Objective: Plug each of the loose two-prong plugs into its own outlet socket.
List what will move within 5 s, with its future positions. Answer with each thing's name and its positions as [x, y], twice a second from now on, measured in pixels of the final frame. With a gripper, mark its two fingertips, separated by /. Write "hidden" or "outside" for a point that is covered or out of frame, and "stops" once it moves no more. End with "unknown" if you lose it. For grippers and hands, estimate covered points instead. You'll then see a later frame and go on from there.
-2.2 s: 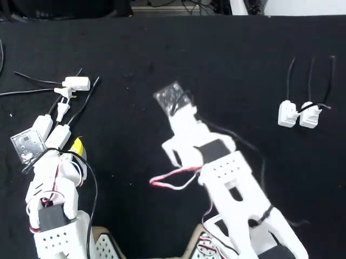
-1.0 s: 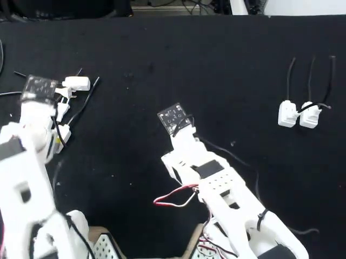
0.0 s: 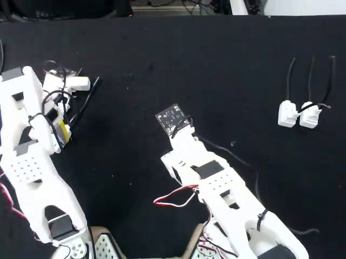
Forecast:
white outlet socket with black cord: [58, 137] [59, 138] [63, 137] [107, 160] [111, 162] [125, 165] [137, 168] [139, 169] [138, 169] [136, 170] [133, 170]
left gripper: [69, 140]/[52, 131] [70, 144]/[55, 134] [75, 135]/[57, 129] [120, 158]/[99, 153] [107, 154]/[91, 150] [117, 159]/[107, 156] [130, 160]/[124, 159] [134, 151]/[119, 149] [133, 144]/[112, 141] [128, 146]/[115, 144] [124, 148]/[117, 147]
right gripper: [177, 153]/[183, 150] [177, 153]/[183, 150] [177, 153]/[183, 150] [179, 152]/[184, 149] [181, 151]/[186, 148] [193, 146]/[199, 144] [205, 142]/[211, 141] stops

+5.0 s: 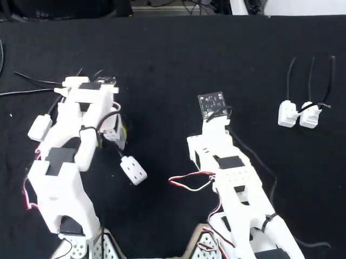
white outlet socket with black cord: [133, 170] [131, 171] [132, 170] [146, 161] [153, 157] stops
white two-prong plug with black cord: [62, 111] [62, 111] [62, 111] [62, 111] hidden hidden hidden [61, 113] [53, 127] [34, 163] hidden
left gripper: [124, 148]/[117, 147] [120, 172]/[114, 167] [125, 186]/[120, 178] [151, 168]/[146, 162] [118, 132]/[106, 130] [78, 122]/[66, 120] [59, 143]/[50, 136] [41, 161]/[37, 151] [18, 166]/[13, 159] outside outside

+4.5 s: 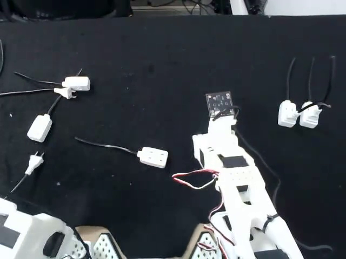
white two-prong plug with black cord: [34, 163] hidden hidden hidden hidden hidden hidden hidden hidden [201, 163] [202, 163]
left gripper: outside outside outside [45, 160]/[36, 158] [69, 153]/[61, 151] [92, 145]/[85, 144] [112, 139]/[106, 139] [121, 140]/[114, 141] [129, 142]/[122, 143] [135, 142]/[127, 143] [130, 139]/[123, 140]
right gripper: [213, 141]/[219, 140] [213, 141]/[219, 140] [213, 141]/[219, 140] [213, 141]/[219, 140] [213, 141]/[219, 140] [213, 141]/[219, 140] [213, 141]/[219, 140] [212, 143]/[222, 142] [211, 144]/[225, 144] stops

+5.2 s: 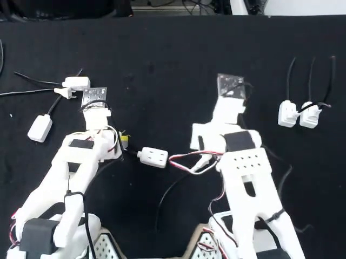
white two-prong plug with black cord: [202, 162] [203, 163] [203, 164] [201, 170] [197, 167] [196, 153] [195, 155] [192, 159] [191, 165] [189, 173] hidden
right gripper: [207, 144]/[225, 146] [207, 149]/[223, 153] [207, 154]/[221, 159] [201, 159]/[215, 161] [194, 154]/[208, 153] [191, 143]/[206, 141] [190, 148]/[204, 144] [189, 157]/[201, 152] [186, 165]/[197, 159] [191, 162]/[200, 157] [197, 166]/[206, 161]

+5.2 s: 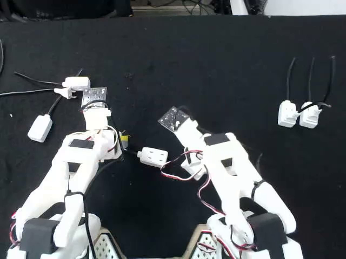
left gripper: [128, 137]/[121, 138] [128, 137]/[121, 138] [128, 137]/[121, 138] [127, 140]/[118, 138] [121, 139]/[103, 133] [125, 137]/[104, 133] [129, 135]/[106, 133] stops
right gripper: [196, 174]/[204, 168] [196, 176]/[205, 171] [196, 179]/[205, 173] [171, 161]/[180, 154] [138, 166]/[144, 159] [136, 164]/[143, 156] [134, 161]/[141, 153] [133, 159]/[141, 152] stops

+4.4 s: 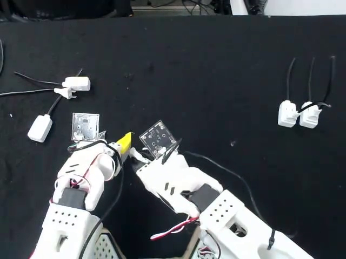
white two-prong plug with black cord: [137, 155] [138, 156] [139, 156] [139, 163] [134, 186] hidden hidden [134, 179] stops
left gripper: [131, 132]/[106, 131] [132, 132]/[107, 131] [133, 133]/[108, 131] [131, 134]/[106, 132] [120, 135]/[96, 136] [87, 125]/[74, 133] [73, 123]/[67, 132] [74, 123]/[68, 132] [76, 123]/[70, 131] [67, 124]/[61, 132] [55, 125]/[51, 134]
right gripper: [132, 158]/[141, 151] [132, 157]/[141, 150] [132, 156]/[140, 149] [136, 155]/[143, 148] [147, 155]/[155, 148] [134, 180]/[141, 169] [126, 191]/[133, 180] [135, 180]/[143, 169] [148, 169]/[156, 159] [128, 183]/[136, 172] [125, 184]/[133, 174]

